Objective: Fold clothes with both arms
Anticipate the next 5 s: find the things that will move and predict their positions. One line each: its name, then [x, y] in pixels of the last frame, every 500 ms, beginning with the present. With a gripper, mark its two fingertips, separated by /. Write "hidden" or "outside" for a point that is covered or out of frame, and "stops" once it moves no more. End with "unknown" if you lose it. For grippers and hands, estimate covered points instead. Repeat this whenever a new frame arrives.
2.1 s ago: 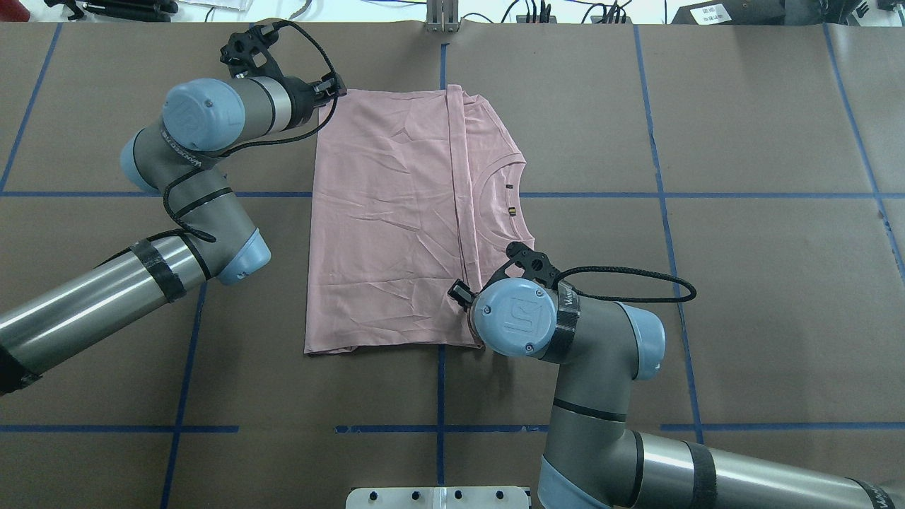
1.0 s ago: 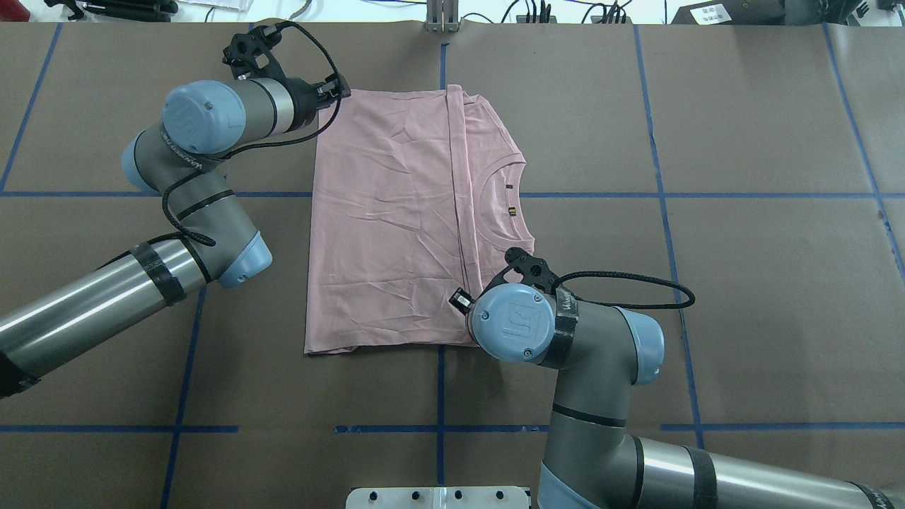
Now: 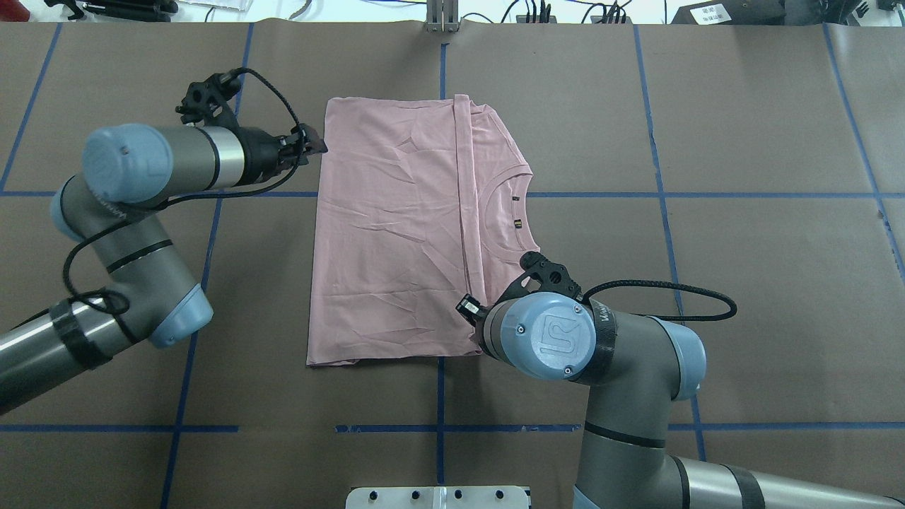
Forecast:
pink shirt: [414, 232] [416, 236] [417, 238] [417, 238] [417, 238] [417, 238] [417, 238] [417, 238] [420, 245] [431, 267] [446, 280]
robot's left gripper: [311, 143]/[329, 132] [279, 234]/[299, 223] [289, 308]/[313, 295] [299, 347]/[325, 333] [303, 363]/[330, 350] [303, 366]/[330, 353] [303, 367]/[328, 355] [316, 360]/[317, 360] [318, 358]/[319, 358] [312, 366]/[312, 365] [347, 331]/[348, 331]
robot's right gripper: [483, 327]/[484, 328] [483, 337]/[485, 338] [484, 339]/[485, 340] [483, 340]/[484, 340] [483, 340]/[484, 340] [482, 340]/[483, 340] [482, 340]/[483, 341] [481, 340]/[482, 341] [481, 346]/[483, 347] [510, 396]/[511, 397] [519, 304]/[520, 306]

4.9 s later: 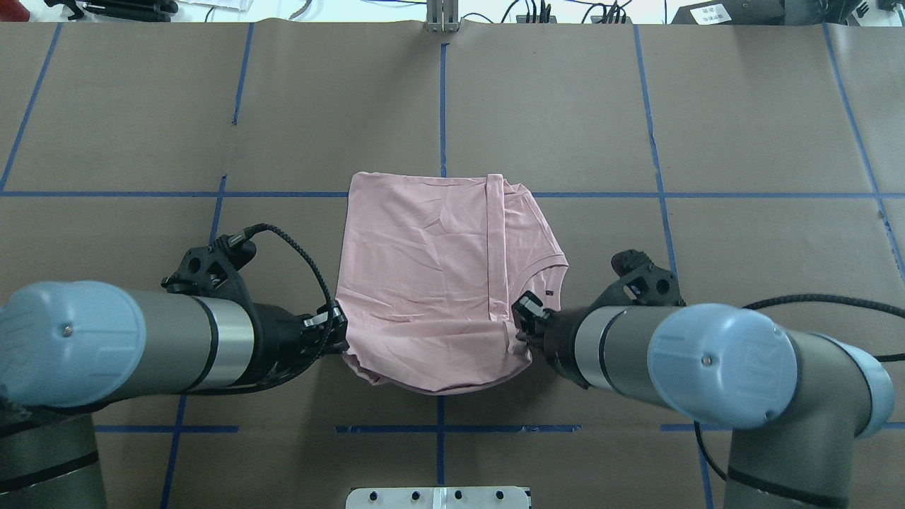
pink shirt: [445, 283] [446, 271] [447, 259] [448, 247] [437, 216] stops
robot's left gripper: [339, 351]/[340, 351] [359, 265]/[360, 264] [352, 206]/[353, 206] [349, 185]/[350, 184] [323, 144]/[338, 138] [300, 141]/[340, 125] [161, 140]/[206, 145] outside outside outside outside
robot's right gripper: [520, 336]/[521, 337] [513, 228]/[514, 230] [505, 205]/[506, 207] [509, 189]/[510, 190] [508, 127]/[524, 147] [537, 114]/[570, 150] [672, 119]/[715, 139] [826, 154]/[873, 157] [900, 184]/outside outside outside

